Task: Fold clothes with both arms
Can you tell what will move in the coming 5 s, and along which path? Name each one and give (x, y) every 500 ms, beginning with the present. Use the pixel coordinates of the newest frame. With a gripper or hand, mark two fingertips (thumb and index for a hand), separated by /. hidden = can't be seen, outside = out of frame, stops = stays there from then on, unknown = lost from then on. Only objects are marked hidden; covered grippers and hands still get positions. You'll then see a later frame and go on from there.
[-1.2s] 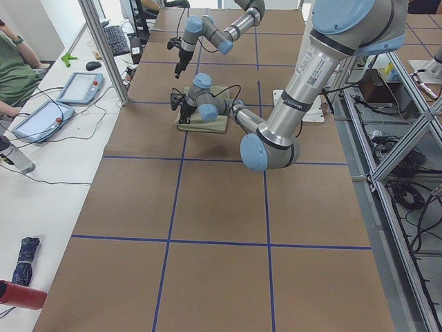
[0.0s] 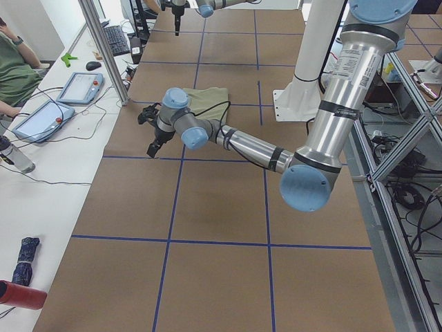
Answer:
human hand with wristwatch: (1, 26)/(0, 19) (1, 27)/(0, 21) (1, 29)/(0, 23) (2, 33)/(1, 27) (4, 36)/(2, 32) (4, 38)/(2, 34) (3, 38)/(1, 35) stops
robot's left gripper: (152, 157)/(164, 144) (146, 194)/(161, 176) (163, 233)/(174, 211) (181, 241)/(188, 217) (184, 232)/(191, 208) (187, 231)/(194, 206) (186, 233)/(194, 209) (188, 236)/(195, 211) stops
robot's right gripper: (178, 36)/(178, 29) (195, 11)/(193, 5) (211, 7)/(210, 1) (215, 3)/outside (221, 4)/outside stops

